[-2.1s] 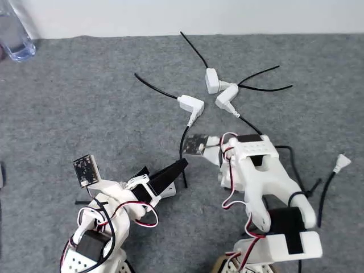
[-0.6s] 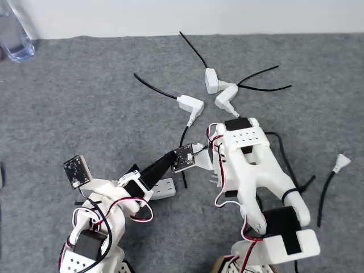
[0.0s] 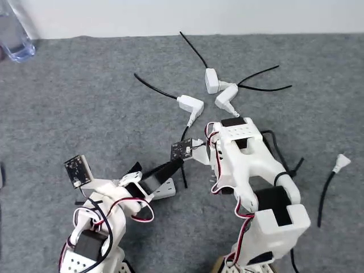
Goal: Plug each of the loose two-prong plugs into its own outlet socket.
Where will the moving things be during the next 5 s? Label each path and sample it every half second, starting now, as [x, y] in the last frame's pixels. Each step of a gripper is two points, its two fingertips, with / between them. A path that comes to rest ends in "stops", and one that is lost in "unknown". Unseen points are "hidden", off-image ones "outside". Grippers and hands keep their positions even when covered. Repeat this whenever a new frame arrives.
left gripper: [183, 161]/[180, 160] [121, 126]/[119, 130] [98, 131]/[98, 135] [119, 149]/[118, 153] [127, 161]/[126, 164] stops
right gripper: [226, 173]/[225, 190] [226, 173]/[225, 190] [231, 173]/[230, 189] [234, 183]/[234, 198] [229, 185]/[229, 202] [233, 180]/[232, 196] [235, 179]/[234, 194] [235, 179]/[234, 193] [235, 177]/[233, 192] [234, 175]/[233, 190] [234, 175]/[232, 188]

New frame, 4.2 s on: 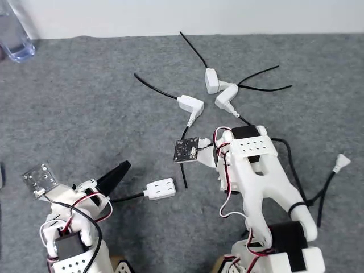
white two-prong plug with black cord: [235, 188] [235, 187] [235, 186] [235, 185] [234, 185] [234, 184] [234, 183] [234, 183] [234, 182] [235, 180] [235, 176]
left gripper: [129, 163]/[127, 166] [129, 163]/[127, 166] [129, 163]/[127, 166] [129, 163]/[127, 166] [129, 163]/[127, 166] [129, 163]/[127, 166] [132, 164]/[131, 167] [151, 172]/[150, 175] [160, 177]/[159, 181] stops
right gripper: [234, 176]/[233, 191] [234, 175]/[232, 189] [234, 174]/[232, 188] [233, 173]/[231, 187] [230, 173]/[228, 186] [229, 171]/[227, 184] [229, 170]/[227, 183] [225, 171]/[224, 185] [224, 175]/[224, 189] [224, 173]/[223, 186] [224, 172]/[222, 185]

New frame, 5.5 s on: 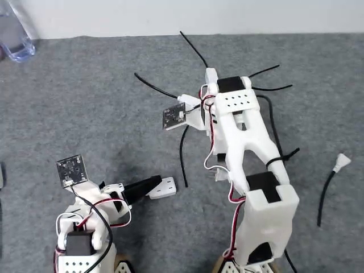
right gripper: [223, 150]/[222, 160] [226, 165]/[225, 177] [227, 171]/[226, 185] [229, 167]/[227, 179] [231, 165]/[229, 177] [231, 164]/[229, 175] [230, 162]/[227, 174] [228, 162]/[226, 173] [226, 162]/[224, 173] [225, 163]/[223, 174] [224, 166]/[222, 177]

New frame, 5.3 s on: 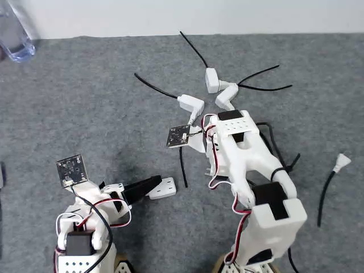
white two-prong plug with black cord: [230, 175] [230, 175] [230, 176] [230, 176] [230, 176] [231, 175] [231, 173] [233, 167] hidden hidden [237, 184]
right gripper: [224, 168]/[222, 179] [224, 169]/[222, 180] [224, 171]/[222, 183] [224, 172]/[222, 185] [224, 171]/[221, 184] [225, 168]/[223, 180] [225, 166]/[223, 177] [226, 159]/[224, 170] [232, 154]/[229, 164] [235, 162]/[231, 170] [230, 180]/[227, 188]

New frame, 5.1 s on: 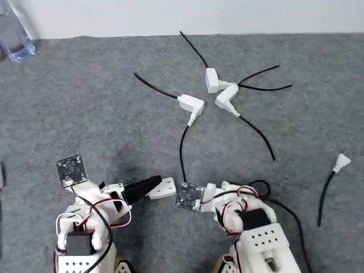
white two-prong plug with black cord: [237, 184] [229, 180] hidden [220, 184] [219, 183] [217, 180] stops
right gripper: [229, 184]/[226, 192] [227, 178]/[225, 188] [222, 178]/[219, 188] [214, 179]/[213, 190] [210, 178]/[210, 189] [208, 174]/[207, 185] [206, 171]/[205, 181] [206, 171]/[205, 182] [206, 172]/[205, 183] [208, 170]/[207, 181] [214, 170]/[213, 182]

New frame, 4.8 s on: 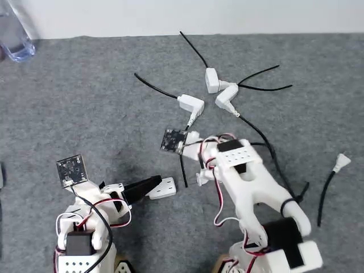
left gripper: [160, 177]/[159, 181] [160, 177]/[159, 181] [157, 176]/[155, 179] [151, 175]/[150, 178] [152, 176]/[151, 179] [153, 176]/[152, 180] [153, 177]/[152, 180] [153, 177]/[152, 180] [153, 177]/[152, 180] [153, 177]/[152, 180] [154, 173]/[153, 176]
right gripper: [210, 168]/[210, 180] [218, 172]/[217, 184] [214, 179]/[213, 192] [209, 183]/[208, 196] [208, 186]/[208, 199] [207, 185]/[207, 198] [207, 182]/[207, 195] [208, 181]/[207, 195] [207, 180]/[206, 193] [201, 162]/[198, 173] [190, 162]/[185, 173]

